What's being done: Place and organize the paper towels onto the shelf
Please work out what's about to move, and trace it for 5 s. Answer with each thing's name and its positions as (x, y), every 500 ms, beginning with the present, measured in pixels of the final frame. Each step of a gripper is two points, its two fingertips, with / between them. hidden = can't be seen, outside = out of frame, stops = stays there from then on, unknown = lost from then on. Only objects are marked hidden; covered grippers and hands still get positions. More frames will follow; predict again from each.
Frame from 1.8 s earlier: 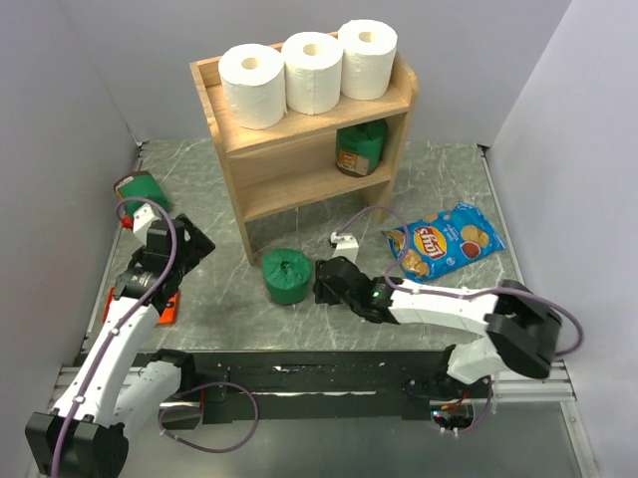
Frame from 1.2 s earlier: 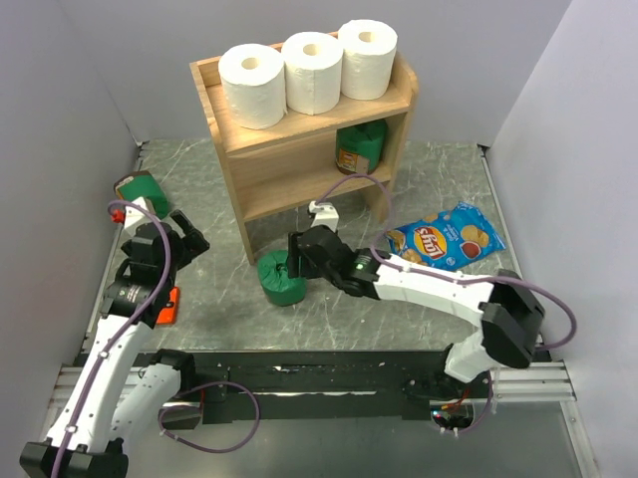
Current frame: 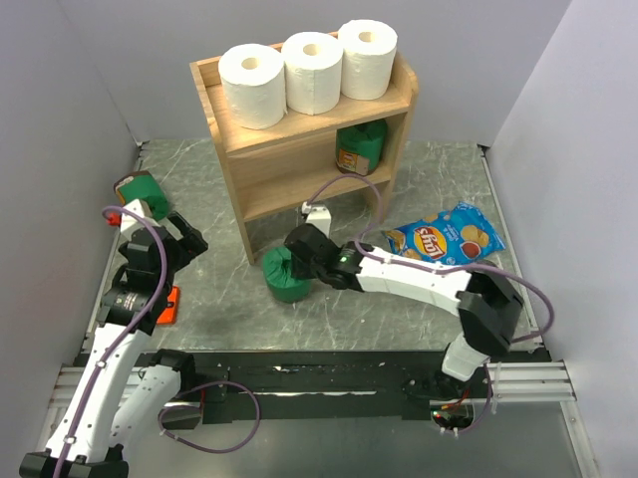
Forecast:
green wrapped paper roll: (287, 274) (300, 207) (308, 169) (314, 162) (313, 164) (315, 164) (315, 163) (312, 158) stops
robot's left gripper: (166, 251)/(197, 232) (167, 251)/(198, 233) (167, 251)/(198, 232) (167, 251)/(197, 232) (167, 251)/(198, 232) (167, 251)/(198, 232) (168, 251)/(198, 233) (168, 252)/(198, 233) (163, 255)/(194, 234) (123, 211)/(153, 184) (121, 204)/(149, 181)
robot's right gripper: (294, 264)/(307, 263) (317, 200)/(330, 203) (323, 165)/(336, 170) (328, 157)/(340, 163) (324, 148)/(342, 160) (329, 151)/(354, 163) (320, 178)/(333, 179) (318, 167)/(330, 169) (324, 171)/(338, 172) (350, 228)/(371, 220) (363, 259)/(386, 245)

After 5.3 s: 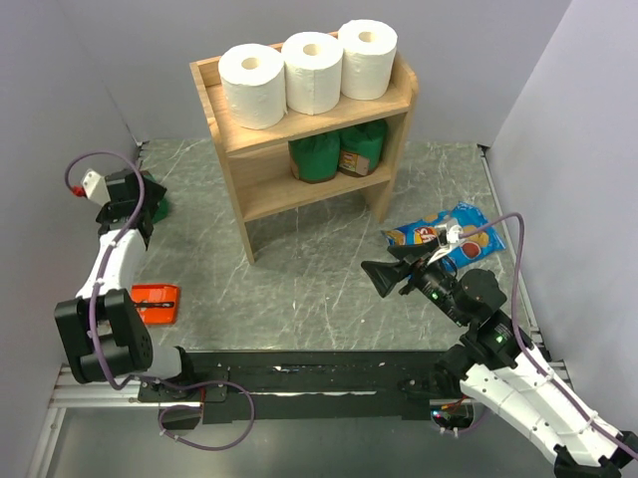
robot's left gripper: (139, 217)/(155, 189) (144, 208)/(146, 178) (150, 212)/(152, 186) (148, 204)/(151, 181) (148, 203)/(151, 181) (146, 197)/(148, 187) (140, 196)/(142, 188) (131, 217)/(148, 189) (138, 206)/(163, 185) (121, 189)/(150, 175) (120, 189)/(150, 178)
robot's right gripper: (362, 261)/(387, 247) (355, 260)/(381, 246) (349, 258)/(375, 244) (346, 257)/(372, 245) (346, 253)/(372, 241) (346, 253)/(373, 240) (355, 251)/(383, 238) (372, 259)/(398, 243) (373, 260)/(401, 245) (362, 255)/(390, 241) (358, 252)/(387, 238)

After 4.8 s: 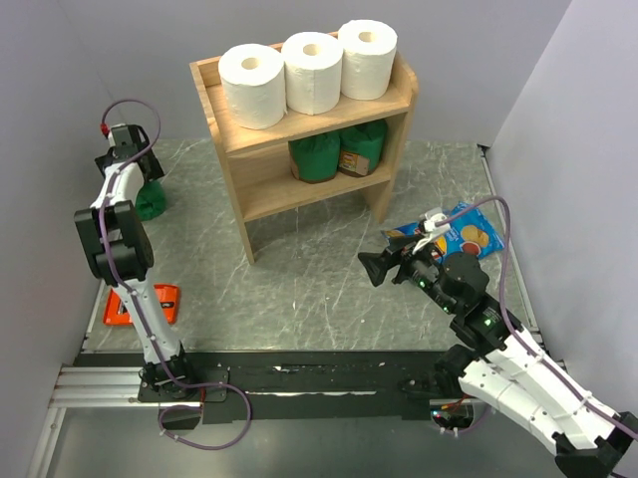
green wrapped paper roll: (141, 196) (143, 199) (150, 204) (151, 200) (150, 198) (149, 197) (148, 196) (146, 194) (146, 195) (169, 216) (201, 249)
robot's left gripper: (120, 190)/(149, 178) (124, 194)/(154, 183) (139, 192)/(170, 190) (141, 198)/(168, 211) (140, 188)/(162, 204) (137, 197)/(159, 214) (138, 192)/(156, 208) (138, 193)/(149, 204) (137, 194)/(149, 201) (143, 197)/(161, 201) (180, 233)/(195, 236)
robot's right gripper: (359, 253)/(388, 239) (358, 252)/(387, 237) (368, 252)/(397, 236) (362, 256)/(390, 240) (362, 256)/(390, 240) (361, 257)/(389, 240) (361, 258)/(390, 241) (361, 258)/(390, 241) (365, 257)/(394, 240) (372, 256)/(401, 240) (378, 255)/(408, 239)

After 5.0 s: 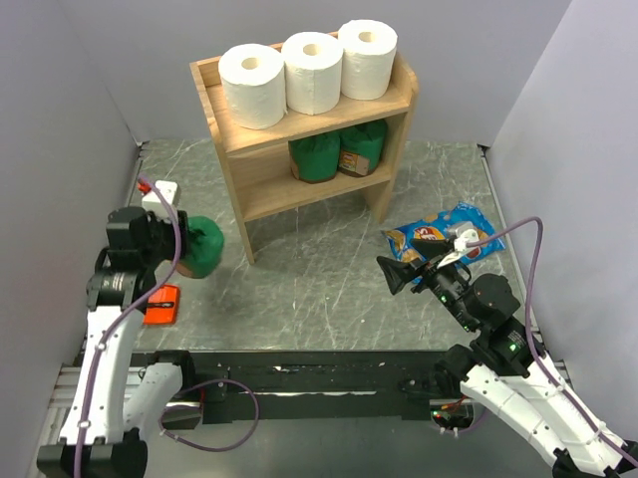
green wrapped paper roll: (197, 247) (260, 278) (253, 289) stops
robot's left gripper: (176, 232)/(191, 234) (238, 259)/(249, 262) (236, 253)/(264, 258) (188, 233)/(223, 225) (155, 248)/(186, 228) (157, 253)/(187, 232) (155, 255)/(185, 234) (153, 259)/(182, 236) (151, 260)/(180, 237) stops
robot's right gripper: (378, 255)/(408, 239) (373, 259)/(403, 245) (357, 260)/(386, 254) (288, 254)/(317, 253) (255, 258)/(260, 257) (241, 266)/(241, 266) (255, 276)/(256, 276) (255, 277)/(255, 277) (249, 264)/(249, 263) (242, 263)/(242, 262) (249, 271)/(250, 270)

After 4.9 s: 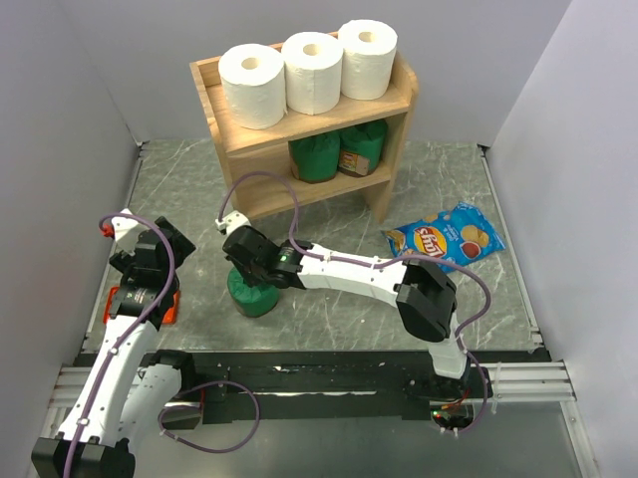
green wrapped paper roll: (253, 289) (253, 289) (253, 289) (253, 289) (253, 289) (252, 289) (252, 289) (252, 288) (253, 287) (258, 270) (280, 219)
robot's right gripper: (249, 271)/(250, 270) (248, 269)/(252, 266) (253, 264)/(280, 255) (258, 269)/(283, 266) (258, 277)/(277, 275) (254, 277)/(279, 274) (248, 274)/(274, 270) (249, 277)/(274, 273) (255, 278)/(271, 275) (262, 264)/(277, 261) (291, 216)/(307, 217)

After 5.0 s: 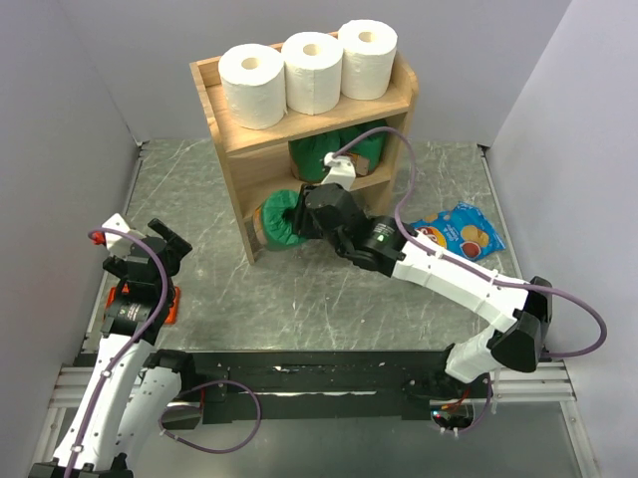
green wrapped paper roll: (280, 219) (283, 188) (268, 179) (266, 176) (265, 176) (264, 176) (264, 176) (263, 173) (262, 167) stops
robot's left gripper: (144, 259)/(173, 234) (145, 258)/(174, 234) (147, 257)/(176, 234) (148, 257)/(178, 234) (149, 257)/(179, 234) (149, 258)/(179, 235) (149, 258)/(179, 235) (149, 258)/(179, 235) (149, 258)/(180, 235) (190, 235)/(222, 231) (231, 238)/(255, 255)
robot's right gripper: (293, 214)/(309, 215) (298, 185)/(313, 189) (283, 177)/(297, 184) (275, 166)/(296, 179) (283, 174)/(301, 183) (276, 181)/(295, 184) (275, 188)/(284, 188) (270, 187)/(277, 187) (271, 186)/(278, 186) (293, 206)/(302, 205) (345, 240)/(378, 230)

